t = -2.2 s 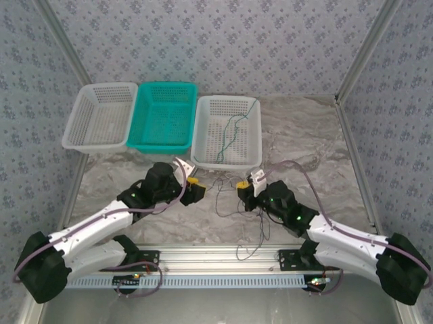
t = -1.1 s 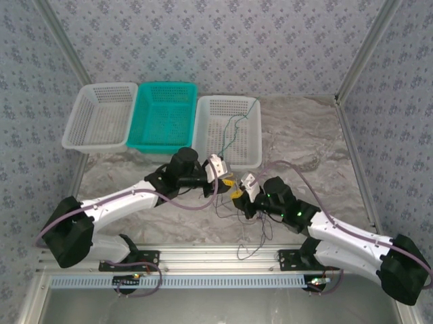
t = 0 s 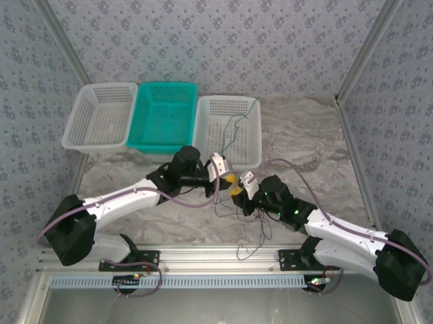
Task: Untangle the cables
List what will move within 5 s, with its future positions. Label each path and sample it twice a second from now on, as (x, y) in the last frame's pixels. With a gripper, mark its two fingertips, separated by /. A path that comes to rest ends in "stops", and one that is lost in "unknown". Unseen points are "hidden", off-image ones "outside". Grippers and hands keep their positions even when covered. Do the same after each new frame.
white cable: (238, 196) (233, 181) (233, 182) (218, 175) (218, 175) (217, 176) (208, 173) (189, 169) (170, 167) (149, 163) (143, 150)
white cable: (238, 203) (237, 190) (237, 190) (229, 184) (229, 184) (228, 183) (224, 179) (215, 174) (207, 173) (201, 173) (200, 172)
white cable: (245, 223) (245, 223) (245, 223) (245, 218) (245, 218) (245, 218) (244, 218) (241, 216) (237, 215) stops
purple cable: (231, 207) (234, 206) (233, 206) (233, 202) (233, 202) (233, 202) (235, 203) (240, 205) (244, 204) (250, 206) (249, 206)
tangled purple cable bundle: (256, 225) (258, 226) (256, 225) (256, 221) (256, 221) (256, 221) (258, 221) (262, 221) (267, 220) (279, 219) (279, 218)
robot's left gripper: (236, 180)/(236, 180) (212, 151)/(212, 151) (217, 163)/(222, 171) (156, 164)/(169, 162) (160, 184)/(171, 177) (167, 183)/(173, 181) (161, 178)/(161, 178) (103, 148)/(103, 148) (96, 151)/(96, 151) (59, 140)/(59, 140) (88, 104)/(88, 104)
robot's right gripper: (230, 194)/(231, 193) (242, 191)/(243, 190) (239, 189)/(239, 188) (242, 182)/(243, 181) (241, 183)/(242, 182) (241, 182)/(242, 182) (242, 181)/(243, 181) (265, 193)/(267, 193) (275, 186)/(276, 186) (304, 190)/(313, 204) (271, 167)/(292, 178)

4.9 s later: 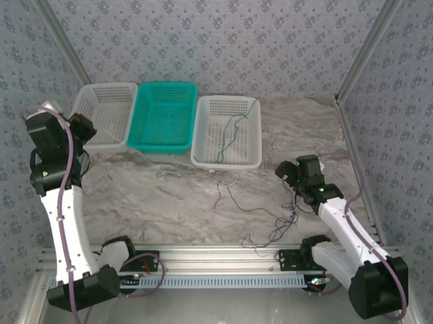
white cable: (143, 154) (144, 135) (144, 115) (159, 126) (177, 145) (188, 146) (191, 140) (199, 132) (221, 113) (233, 90) (199, 91)
white cable: (200, 172) (201, 172) (203, 172) (205, 172) (208, 173) (210, 173) (214, 172) (215, 172) (209, 174) (196, 176) (194, 174)
purple cable: (250, 206) (249, 206) (248, 207) (247, 207) (246, 208) (246, 208) (246, 208) (245, 208) (242, 208) stops
tangled purple cable bundle: (279, 218) (279, 218) (279, 218) (277, 218) (275, 217) (274, 216) (274, 215) (272, 214) (266, 211) stops
robot's left gripper: (84, 119)/(84, 119) (107, 61)/(107, 61) (99, 57)/(99, 57) (119, 106)/(119, 106) (149, 151)/(158, 146) (173, 186)/(181, 187) (208, 179)/(221, 184) (219, 160)/(223, 161) (199, 172)/(199, 172) (179, 184)/(186, 183) (145, 162)/(164, 160)
robot's right gripper: (282, 169)/(301, 185) (209, 170)/(227, 161) (191, 158)/(191, 157) (187, 131)/(187, 131) (184, 121)/(184, 120) (185, 110)/(186, 110) (178, 112)/(179, 111) (180, 110)/(180, 110) (232, 80)/(233, 80) (255, 53)/(256, 53) (207, 43)/(207, 43)

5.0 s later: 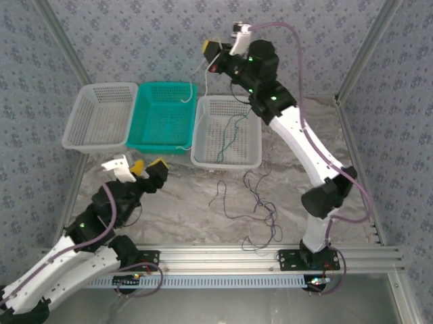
white cable: (199, 91) (170, 103) (181, 119) (182, 127) (185, 129) (185, 126) (171, 111) (155, 111) (164, 116) (171, 119) (171, 119)
robot's left gripper: (144, 162)/(163, 159) (142, 170)/(163, 169) (145, 172)/(166, 171) (173, 162)/(190, 161) (198, 140)/(217, 143) (206, 128)/(206, 128) (164, 87)/(164, 87) (154, 80)/(154, 80) (148, 106)/(164, 100) (165, 163)/(180, 159) (165, 196)/(178, 189)
robot's right gripper: (206, 43)/(206, 43) (157, 65)/(158, 64) (165, 98)/(182, 95) (175, 105)/(190, 100) (172, 107)/(189, 104) (182, 101)/(200, 100) (188, 126)/(207, 122) (196, 126)/(217, 121) (211, 142)/(233, 138) (248, 166)/(272, 168) (249, 169)/(274, 172)

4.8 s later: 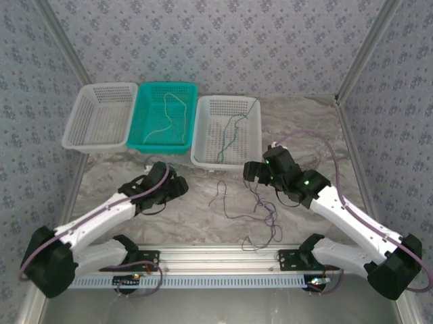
white cable: (194, 174) (194, 174) (196, 174) (195, 164) (164, 128) (156, 95) (162, 109) (158, 124) stops
robot's left gripper: (168, 192)/(183, 185) (163, 193)/(174, 187) (167, 186)/(167, 186) (182, 143)/(182, 143) (147, 87)/(147, 87) (125, 31)/(125, 31) (140, 52)/(140, 52) (145, 104)/(162, 97) (175, 150)/(193, 148) (206, 202)/(219, 204) (211, 211)/(217, 211)
robot's right gripper: (249, 168)/(274, 172) (249, 169)/(274, 173) (250, 170)/(274, 174) (237, 196)/(260, 194) (246, 198)/(266, 198) (251, 197)/(263, 197) (254, 197)/(266, 197) (257, 197)/(266, 197) (261, 198)/(262, 198) stops

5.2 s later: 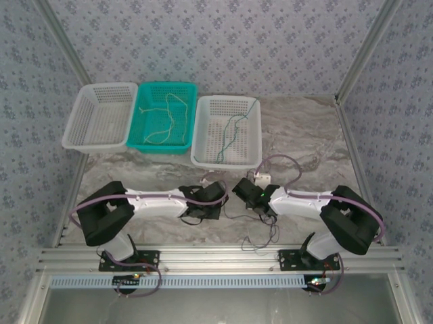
white cable: (235, 216) (219, 193) (171, 150) (144, 117) (154, 106) (160, 117) (164, 123) stops
purple cable: (239, 207) (237, 202) (246, 196) (265, 195) (266, 189) (266, 189) (265, 180) (260, 152) (238, 171) (238, 159) (233, 140)
tangled purple cable bundle: (262, 211) (262, 212) (276, 205) (292, 190) (295, 179) (293, 181) (295, 168) (276, 160) (257, 157) (260, 153) (290, 169)
robot's left gripper: (213, 211)/(213, 211) (194, 171)/(194, 171) (135, 116)/(135, 116) (114, 85)/(114, 85) (97, 23)/(97, 23) (132, 82)/(142, 73) (133, 96)/(146, 89) (205, 121)/(220, 133) (243, 135)/(251, 158) (242, 141)/(242, 142) (190, 125)/(190, 125)
robot's right gripper: (259, 198)/(260, 198) (265, 198)/(266, 199) (289, 197)/(289, 197) (309, 171)/(310, 172) (302, 159)/(302, 160) (300, 164)/(301, 164) (301, 148)/(301, 148) (281, 119)/(281, 119) (254, 130)/(255, 130) (267, 128)/(267, 128) (319, 152)/(319, 153)

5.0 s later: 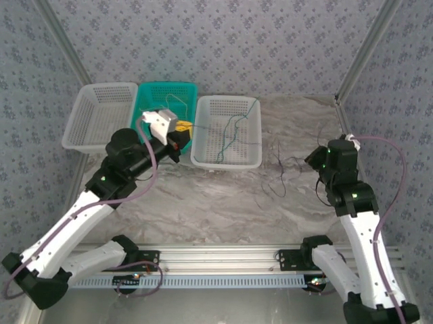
purple cable: (233, 140) (187, 127) (126, 102) (93, 71) (84, 40) (94, 78) (105, 117) (107, 125) stops
tangled purple cable bundle: (290, 169) (287, 187) (286, 196) (286, 198) (286, 198) (285, 197) (284, 197) (284, 183) (261, 174) (250, 178) (249, 176)
robot's left gripper: (192, 125)/(192, 125) (161, 121)/(161, 121) (108, 74)/(108, 74) (79, 38)/(80, 38) (60, 9)/(60, 9) (97, 87)/(97, 87) (82, 102)/(95, 91) (152, 100)/(167, 100) (233, 149)/(238, 169) (241, 138)/(247, 145) (232, 132)/(232, 132)
robot's right gripper: (318, 151)/(318, 152) (317, 179)/(318, 180) (319, 189)/(319, 190) (315, 185)/(315, 186) (315, 182)/(316, 183) (313, 183)/(314, 183) (313, 182)/(313, 183) (303, 155)/(304, 156) (270, 144)/(271, 144) (249, 152)/(250, 152) (251, 151)/(252, 151)

